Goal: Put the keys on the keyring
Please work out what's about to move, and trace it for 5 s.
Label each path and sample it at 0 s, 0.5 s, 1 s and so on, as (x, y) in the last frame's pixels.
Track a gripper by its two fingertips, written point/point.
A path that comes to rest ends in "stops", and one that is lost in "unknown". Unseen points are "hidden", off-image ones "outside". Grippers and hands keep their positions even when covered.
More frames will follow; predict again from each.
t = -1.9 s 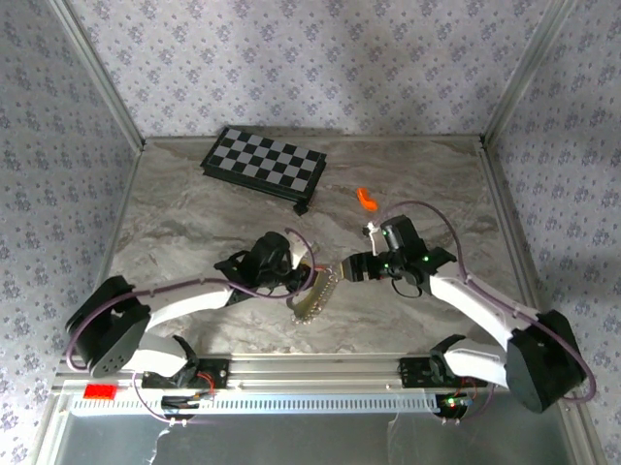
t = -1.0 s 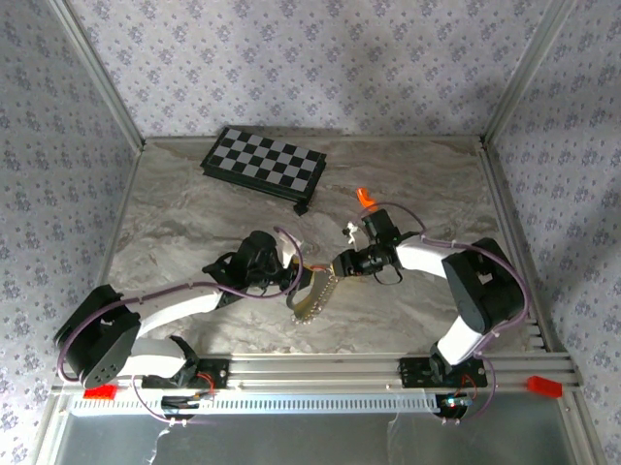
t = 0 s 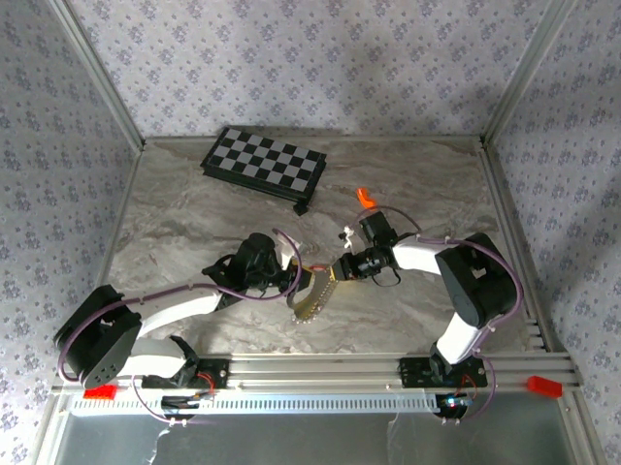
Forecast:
metal keyring holder with small rings: (312, 294) (313, 294) (313, 293) (313, 293) (313, 293) (313, 293) (311, 288) (308, 279) (307, 288) (311, 306) (313, 308)
red-headed key: (321, 267) (322, 266) (322, 266) (322, 266) (322, 266) (322, 266) hidden hidden hidden (321, 291) hidden
robot's left gripper: (307, 270)/(313, 274) (307, 270)/(313, 274) (309, 269)/(314, 273) (309, 269)/(314, 273) (308, 271)/(313, 275) (308, 271)/(313, 275) (308, 271)/(313, 275) (304, 267)/(308, 271) (294, 278)/(296, 286) (303, 285)/(304, 294) (312, 281)/(313, 288)
robot's right gripper: (333, 276)/(337, 275) (334, 276)/(335, 276) (333, 276)/(337, 276) (335, 275)/(337, 275) (333, 272)/(335, 271) (333, 273)/(335, 273) (336, 274)/(336, 274) (328, 263)/(328, 263) (322, 270)/(322, 269) (320, 275)/(320, 274) (321, 282)/(321, 281)

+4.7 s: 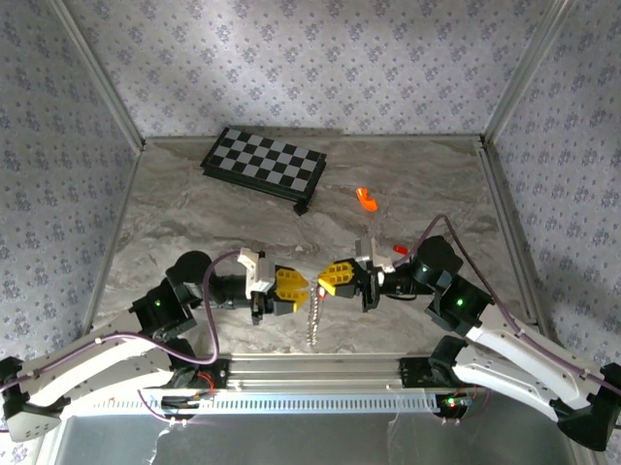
metal keyring holder with small rings: (313, 312) (312, 305) (313, 300) (318, 300) (317, 302) (315, 304) (316, 304) (314, 301) stops
robot's left gripper: (308, 283)/(308, 293) (314, 281)/(314, 286) (319, 279)/(320, 286) (321, 285)/(321, 285) (314, 280)/(314, 280) (313, 282)/(313, 282) (315, 285)/(315, 285) (314, 282)/(315, 288) (307, 277)/(309, 288) (311, 278)/(313, 291) (313, 279)/(315, 288)
robot's right gripper: (320, 279)/(320, 278) (322, 282)/(322, 282) (322, 284)/(322, 283) (323, 282)/(323, 282) (328, 293)/(332, 272) (323, 292)/(326, 277) (319, 288)/(321, 282) (319, 285)/(319, 285) (322, 283)/(322, 283) (320, 284)/(320, 284) (320, 288)/(320, 288)

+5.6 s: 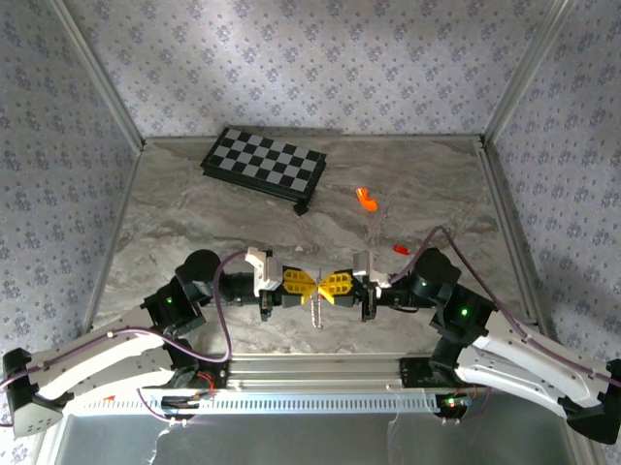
metal keyring holder with small rings: (316, 299) (312, 304) (314, 300) (311, 303) (310, 304) (310, 302) (313, 305) (316, 308) (313, 311) (310, 313) (305, 307)
red-headed key: (403, 251) (403, 251) (403, 251) hidden hidden (403, 251) (403, 251) (403, 251) (403, 251) (402, 250) (386, 252)
robot's left gripper: (315, 283)/(316, 286) (315, 284)/(315, 284) (314, 283)/(314, 283) (309, 282)/(309, 282) (307, 286)/(307, 286) (307, 289)/(307, 289) (310, 290)/(310, 290) (313, 291)/(313, 291) (309, 293)/(309, 293) stops
robot's right gripper: (320, 287)/(320, 287) (320, 286)/(320, 286) (321, 298)/(323, 274) (342, 257)/(368, 231) (384, 228)/(417, 229) (400, 242)/(430, 250) (409, 250)/(430, 257) (409, 251)/(422, 255) (406, 248)/(413, 250) (412, 253)/(413, 253) (402, 251)/(402, 251)

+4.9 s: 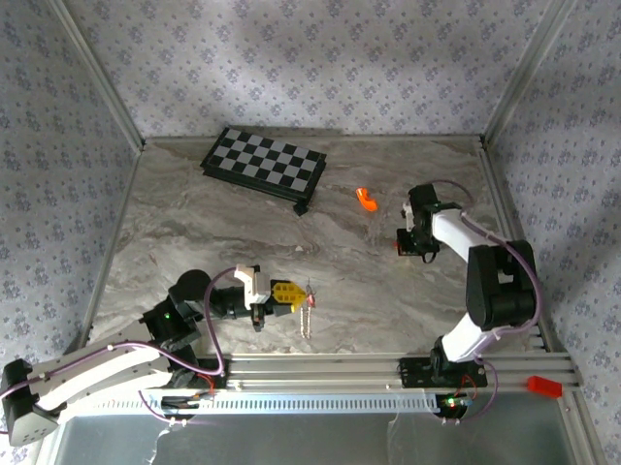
metal keyring holder with small rings: (306, 309) (301, 298) (299, 299) (298, 300) (296, 301) (293, 309) (295, 314) (301, 312) (301, 313) (302, 308) (301, 307)
red-headed key: (311, 300) (305, 289) (302, 289) (300, 289) (298, 290) (298, 299) (300, 301) (305, 301) stops
red-headed key: (399, 246) (343, 277) (332, 281) (321, 285) (310, 289) (316, 292) (316, 298) stops
robot's left gripper: (305, 293)/(305, 294) (298, 285)/(298, 285) (288, 273)/(288, 274) (285, 272)/(285, 272) (290, 284)/(290, 284) (291, 294)/(291, 294) (295, 295)/(295, 295) (299, 296)/(299, 296) stops
robot's right gripper: (407, 252)/(407, 252) (345, 272)/(345, 272) (318, 296)/(318, 296) (317, 294)/(317, 294) (312, 281)/(312, 281) (318, 286)/(318, 286) (319, 296)/(319, 295) (315, 296)/(315, 296) stops

